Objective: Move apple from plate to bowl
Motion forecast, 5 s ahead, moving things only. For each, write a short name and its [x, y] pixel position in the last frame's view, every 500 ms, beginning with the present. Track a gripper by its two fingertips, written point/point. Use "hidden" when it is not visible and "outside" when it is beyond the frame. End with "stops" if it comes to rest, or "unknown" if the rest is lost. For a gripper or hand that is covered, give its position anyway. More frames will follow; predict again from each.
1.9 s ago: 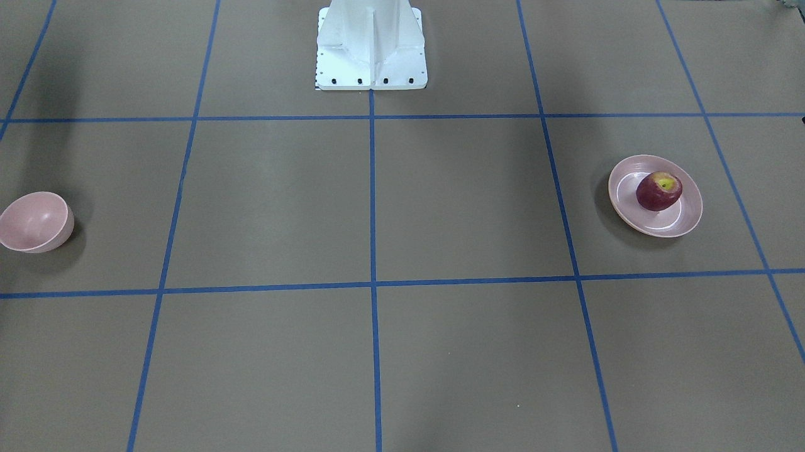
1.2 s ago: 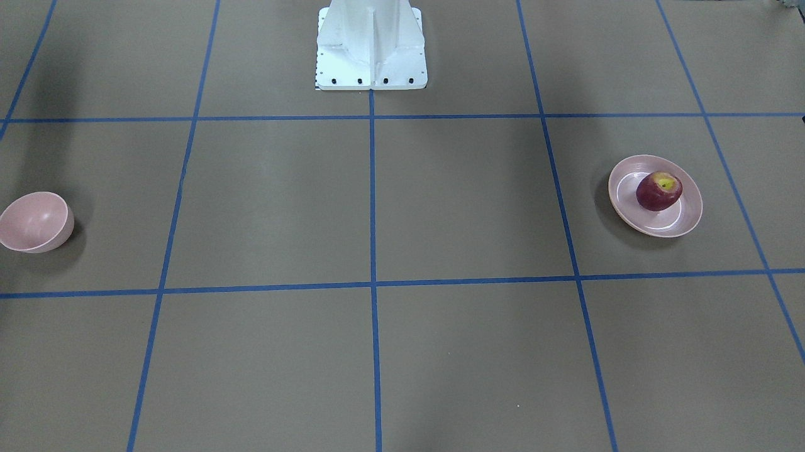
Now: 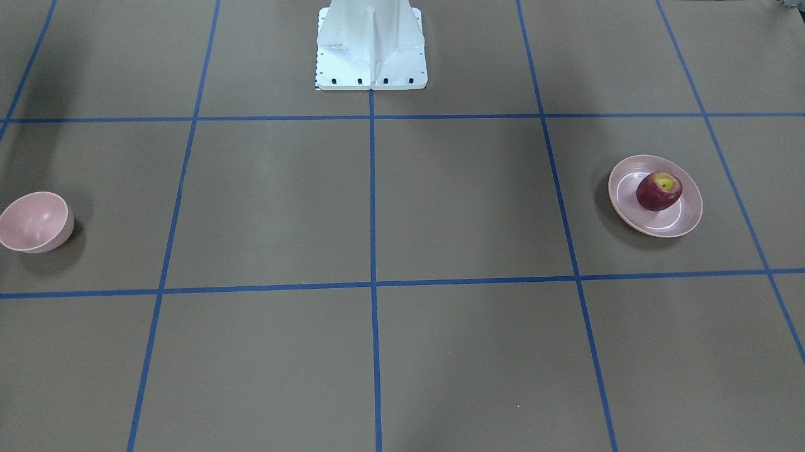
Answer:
small pink bowl: [35, 222] [35, 222] [35, 222] [41, 222] [61, 221] [82, 219] [127, 220] [227, 227] [327, 233] [370, 240] [373, 246]
robot's left gripper: outside outside outside/[791, 129] outside/[790, 129] outside/[788, 127] outside/[784, 126] outside/[783, 126] outside/[783, 127] outside/[782, 126] outside/[780, 125] outside/[770, 127]
robot's right gripper: outside outside [15, 202]/outside [32, 215]/outside [35, 227]/[5, 231] [40, 222]/[37, 223] [120, 235]/[118, 236] [294, 233]/[292, 233] [335, 231]/[333, 231] [348, 245]/[346, 245] [350, 247]/[344, 246]

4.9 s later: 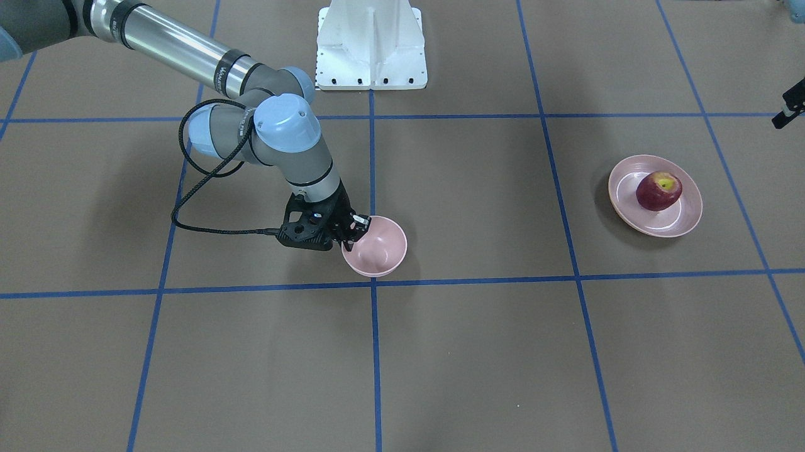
red apple: [659, 191] [659, 191] [659, 191] [659, 191] [659, 191] [659, 191] [659, 191] [656, 188] [651, 183] [645, 178] [562, 173]
robot's left gripper: outside/[776, 126] [771, 144]/[730, 142] [721, 160]/[678, 161] [700, 178]/[659, 176] [689, 193]/[650, 187] [687, 191]/[648, 185] [690, 190]/[650, 188] [677, 192]/[637, 192] [675, 193]/[636, 193] [662, 181]/[628, 181] [606, 170]/[566, 173]
robot's right gripper: [348, 248]/[345, 247] [351, 236]/[322, 233] [246, 214]/[205, 209] [200, 206]/[158, 201] [194, 206]/[152, 202] [193, 207]/[151, 202] [192, 207]/[151, 203] [165, 202]/[122, 198] [140, 197]/[97, 194] [93, 190]/[50, 186] [29, 171]/outside

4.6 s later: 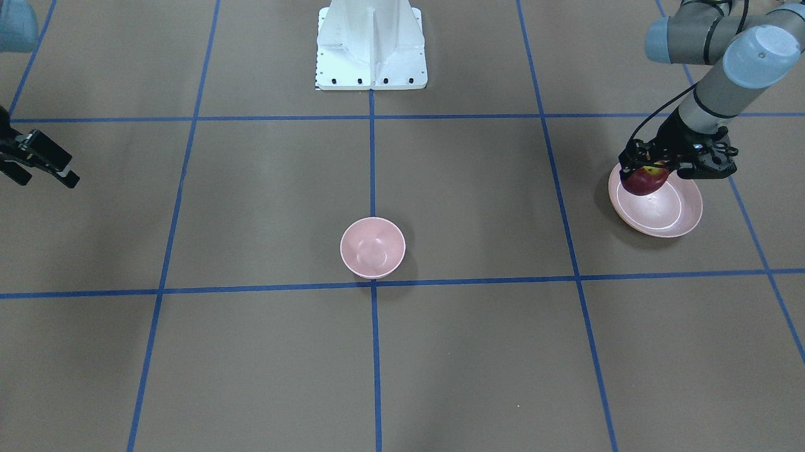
red apple: [644, 177] [540, 172] [460, 177] [419, 202] [379, 226] [376, 232] [375, 237] [375, 242] stops
robot's left gripper: [657, 178]/[622, 178] [578, 165]/[538, 168] [453, 182]/[412, 188] [405, 215]/[364, 221] [400, 227]/[360, 231] [395, 234]/[356, 237] [393, 241]/[354, 245] [394, 241]/[354, 245] [397, 238]/[351, 242] [464, 206]/[417, 208] [596, 179]/[547, 175]
robot's right gripper: [76, 184]/[32, 182] [21, 169]/outside [6, 168]/outside [5, 169]/outside [5, 169]/outside [5, 171]/outside [5, 172]/outside [4, 172]/outside [4, 173]/outside [5, 176]/outside outside

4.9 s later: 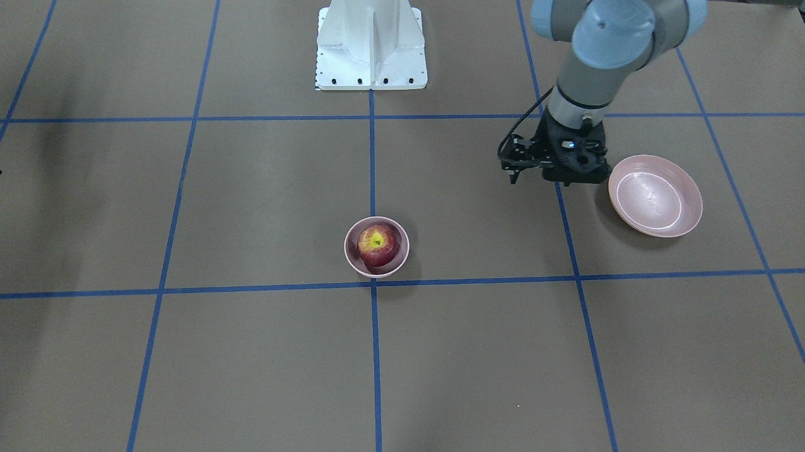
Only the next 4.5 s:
robot's left gripper: [561, 184]/[513, 182] [718, 165]/[666, 156] [804, 151]/[751, 145] outside/[790, 129] outside/[790, 132] outside/[789, 130] outside/[789, 135] outside/[789, 139] stops

